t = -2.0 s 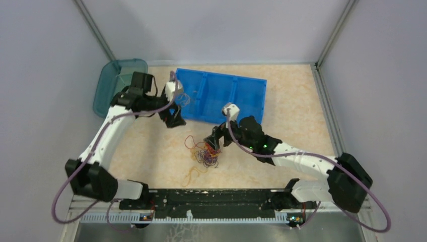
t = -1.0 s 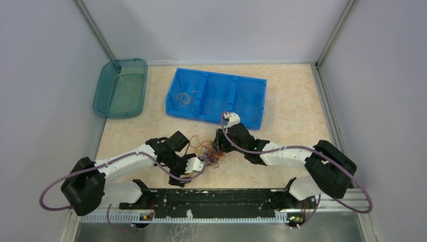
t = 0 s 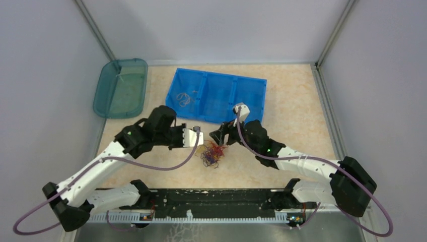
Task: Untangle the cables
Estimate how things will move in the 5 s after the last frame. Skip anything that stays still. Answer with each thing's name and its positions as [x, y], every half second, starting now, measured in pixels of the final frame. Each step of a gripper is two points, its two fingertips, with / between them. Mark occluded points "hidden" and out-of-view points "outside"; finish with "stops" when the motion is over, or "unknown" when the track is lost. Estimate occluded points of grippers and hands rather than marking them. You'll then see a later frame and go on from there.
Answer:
yellow cable: [205, 147] [199, 124] [196, 109] [184, 91] [176, 71] [165, 67] [151, 71] [148, 74] [149, 70] [149, 69] [171, 82]
yellow cable: [212, 152] [212, 153] [213, 152] [204, 152] [206, 151] [200, 151] [198, 152] stops
red cable: [215, 152] [215, 151] [212, 148] [198, 148] [203, 146] [198, 148] [197, 150] [196, 152] [196, 152] [197, 152] [197, 148]
robot's left gripper: [189, 139]/[189, 139] [187, 104]/[187, 104] [183, 81]/[183, 81] [175, 47]/[175, 47] [158, 14]/[158, 14] outside outside outside outside outside [135, 13]/[135, 13]
robot's right gripper: [210, 133]/[221, 127] [196, 129]/[205, 115] [188, 123]/[194, 113] [187, 135]/[192, 128] [188, 141]/[193, 135] [191, 139]/[194, 136] [198, 141]/[199, 140] [194, 142]/[203, 133] [183, 140]/[186, 125] [177, 135]/[179, 132] [180, 113]/[180, 113]

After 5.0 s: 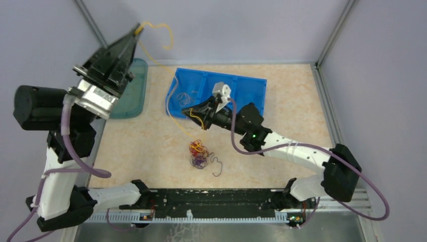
yellow cable: [173, 84] [203, 110] [188, 98] [179, 96] [183, 98] stops
robot's left gripper: [143, 25]/[143, 25] [191, 100]/[191, 100] [178, 83]/[178, 83] [155, 62]/[155, 62] [164, 64]/[164, 64] [183, 75]/[183, 75] [176, 73]/[189, 84] [175, 108]/[177, 128] [181, 151]/[175, 167] [182, 149]/[179, 157] [180, 157]/[180, 157]
robot's right gripper: [181, 110]/[181, 110] [194, 94]/[194, 93] [188, 76]/[188, 76] [183, 78]/[185, 77] [192, 79]/[206, 75] [213, 78]/[228, 75] [219, 93]/[234, 90] [206, 124]/[217, 113] [205, 130]/[215, 120] stops

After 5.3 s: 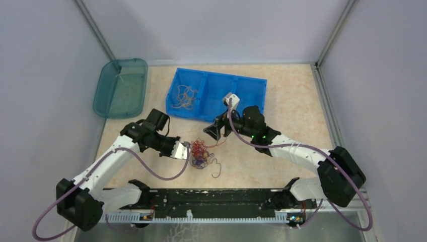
yellow cable: [197, 152] [198, 143] [202, 134] [204, 117] [196, 99] [182, 85] [165, 78] [144, 78] [150, 82] [139, 85] [129, 86]
red cable: [203, 148] [202, 146] [205, 146] [209, 146] [210, 147] [209, 148] [208, 149] [204, 151] [206, 153] [203, 156] [198, 158]
purple cable: [202, 162] [205, 156] [207, 148] [215, 146] [217, 146] [215, 144] [213, 146] [211, 151] [214, 145] [213, 147] [209, 151]
robot's left gripper: [183, 154]/[183, 154] [191, 134]/[191, 134] [196, 113]/[196, 113] [196, 88]/[196, 88] [179, 43]/[179, 43] [160, 15]/[160, 15] outside outside outside outside outside
robot's right gripper: [203, 129]/[213, 120] [201, 134]/[209, 121] [195, 127]/[199, 113] [188, 126]/[193, 115] [195, 134]/[200, 125] [194, 133]/[200, 125] [189, 143]/[194, 137] [194, 145]/[201, 139] [203, 151]/[210, 144] [207, 147]/[216, 138] [187, 149]/[193, 138]

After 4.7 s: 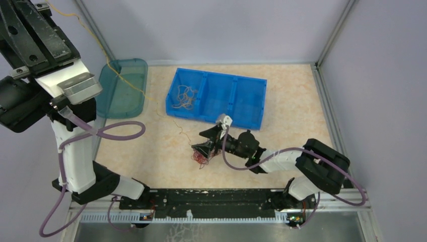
yellow cable: [130, 86] [128, 87] [107, 54] [153, 62] [181, 64] [184, 70] [181, 78] [183, 88] [183, 94] [185, 97] [185, 98]
robot's left gripper: outside outside outside outside outside outside outside [156, 8]/[156, 8] [170, 58]/[170, 58] [181, 70]/[181, 70] [181, 65]/[181, 65]
robot's right gripper: [192, 145]/[199, 133] [187, 152]/[193, 143] [193, 143]/[199, 138] [198, 130]/[206, 124] [208, 125]/[217, 119] [211, 125]/[220, 120] [211, 125]/[219, 121] [212, 124]/[220, 120] [213, 124]/[221, 120] [215, 122]/[224, 118] [218, 120]/[227, 116]

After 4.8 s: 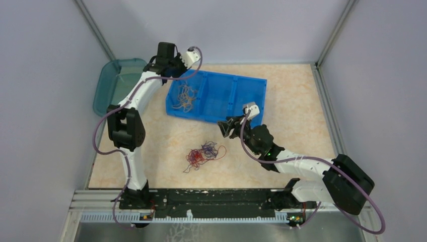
robot's left gripper: [182, 70]/[182, 70] [182, 63]/[182, 63] [186, 85]/[187, 87] [183, 72]/[189, 84] [179, 120]/[179, 131] [186, 118]/[184, 130] [186, 111]/[184, 122] [185, 112]/[183, 120] [185, 111]/[184, 115] [185, 116]/[185, 116] [185, 117]/[184, 118]
robot's right gripper: [218, 120]/[226, 117] [215, 121]/[223, 118] [214, 120]/[222, 117] [214, 119]/[222, 116] [215, 119]/[223, 116] [219, 113]/[227, 111] [226, 108]/[235, 107] [227, 105]/[238, 105] [228, 103]/[238, 104] [225, 98]/[237, 99] [228, 98]/[241, 99]

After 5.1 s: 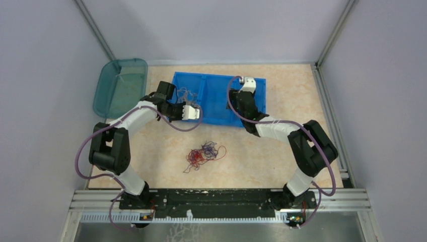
robot's left gripper: [184, 116]/[184, 118] [185, 114]/[185, 115] [189, 107]/[190, 120] [195, 122]/[196, 128] [194, 119]/[194, 120] [193, 117]/[193, 117] [187, 106]/[187, 106] [190, 107]/[193, 113] [180, 81]/[188, 98] [181, 107]/[186, 124] [187, 140]/[187, 155]
robot's right gripper: [229, 98]/[241, 98] [229, 100]/[239, 101] [229, 101]/[238, 101] [229, 101]/[238, 102] [229, 101]/[238, 102] [230, 101]/[238, 102] [230, 102]/[238, 102] [230, 102]/[238, 103] [231, 103]/[238, 103] [230, 104]/[242, 104] [216, 128]/[226, 123]

